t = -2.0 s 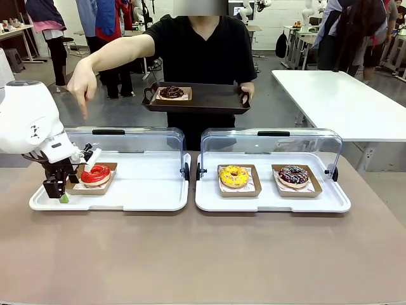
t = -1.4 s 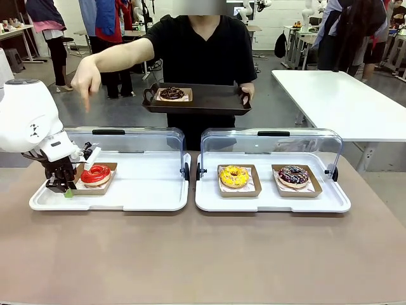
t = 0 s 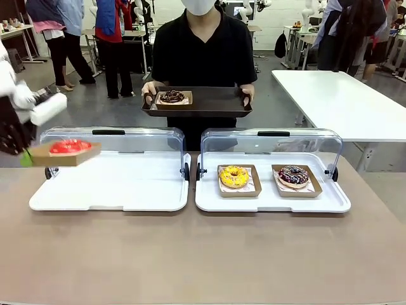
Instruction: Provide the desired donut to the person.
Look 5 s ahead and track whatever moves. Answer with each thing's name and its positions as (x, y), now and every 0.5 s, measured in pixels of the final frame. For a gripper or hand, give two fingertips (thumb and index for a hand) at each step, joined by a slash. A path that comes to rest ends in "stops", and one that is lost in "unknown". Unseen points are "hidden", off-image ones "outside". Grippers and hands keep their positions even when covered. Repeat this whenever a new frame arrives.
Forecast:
red glazed donut in paper box: (65, 152) (66, 138) (66, 123) (67, 108) (101, 97) (135, 86) (169, 74) (201, 103) (204, 106) (206, 110) (206, 112)
black serving tray with handles: (197, 102) (193, 105) (189, 108) (186, 111) (185, 112) stops
chocolate donut in paper box: (173, 99) (168, 102) (163, 105) (158, 107) (157, 109) (155, 111) stops
human hand on the left: (154, 93)/(148, 100) (149, 95)/(141, 103) (143, 96)/(135, 105) (138, 98)/(128, 107) (136, 99)/(127, 107) (135, 100)/(125, 108) stops
human hand on the right: (243, 91)/(246, 103) (243, 93)/(246, 106) (243, 95)/(246, 110) (244, 97)/(247, 113) stops
robot's left gripper: (31, 166)/(31, 166) (27, 120)/(28, 120) (32, 120)/(32, 120) (31, 119)/(31, 119) (31, 119)/(31, 119) (53, 109)/(53, 108) (138, 84)/(138, 83) (179, 109)/(179, 109) (189, 115)/(189, 115) (190, 117)/(190, 117) (190, 121)/(194, 109)

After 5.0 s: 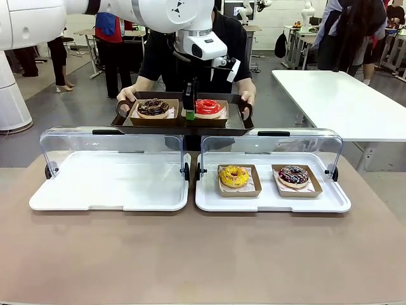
red glazed donut in paper box: (206, 112) (205, 111) (204, 109) (202, 107) (211, 103) (235, 96) (260, 89) (278, 85) (287, 84) (301, 85) (316, 92)
black serving tray with handles: (183, 114) (182, 112) (181, 111) (181, 110) (191, 106) (220, 101) (248, 95) (271, 91) (284, 91) (303, 93) (321, 99)
chocolate donut in paper box: (154, 112) (154, 111) (153, 109) (152, 107) (165, 104) (200, 99) (234, 94) (264, 92) (287, 93) (309, 95) (328, 102)
human hand on the left: (133, 100)/(124, 108) (133, 99)/(124, 107) (132, 98)/(124, 106) (131, 97)/(123, 104) (144, 97)/(136, 103) (176, 98)/(169, 103) (209, 99)/(202, 103) (241, 101)/(233, 104) (271, 103)/(262, 106) (297, 105)/(288, 109) (320, 111)/(312, 115)
human hand on the right: (243, 98)/(246, 114) (242, 97)/(244, 113) (240, 96)/(243, 111) (239, 95)/(242, 109) (243, 92)/(245, 104) (255, 86)/(254, 95) (267, 80)/(263, 86) (274, 77)/(268, 81) (274, 76)/(266, 80) (282, 79)/(274, 83) (295, 86)/(287, 89)
robot's left gripper: (190, 121)/(194, 109) (189, 120)/(193, 108) (188, 119)/(193, 104) (161, 108)/(171, 94) (7, 106)/(38, 87) outside/(15, 133) outside/(15, 136) outside/(21, 133) outside/(6, 111) outside outside

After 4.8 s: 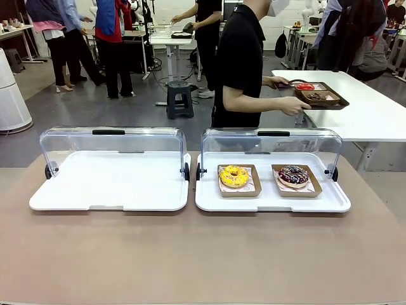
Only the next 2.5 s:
red glazed donut in paper box: (309, 88) (326, 97) (337, 101) (340, 102) stops
black serving tray with handles: (315, 95) (331, 104) (340, 108) stops
chocolate donut in paper box: (320, 98) (341, 107) (352, 111) (354, 112) stops
human hand on the left: (310, 107)/(301, 111) (335, 117)/(328, 122) (346, 122)/(342, 126) (351, 123)/(347, 128) stops
human hand on the right: (289, 83)/(280, 86) (305, 90)/(297, 93) (315, 93)/(307, 97) stops

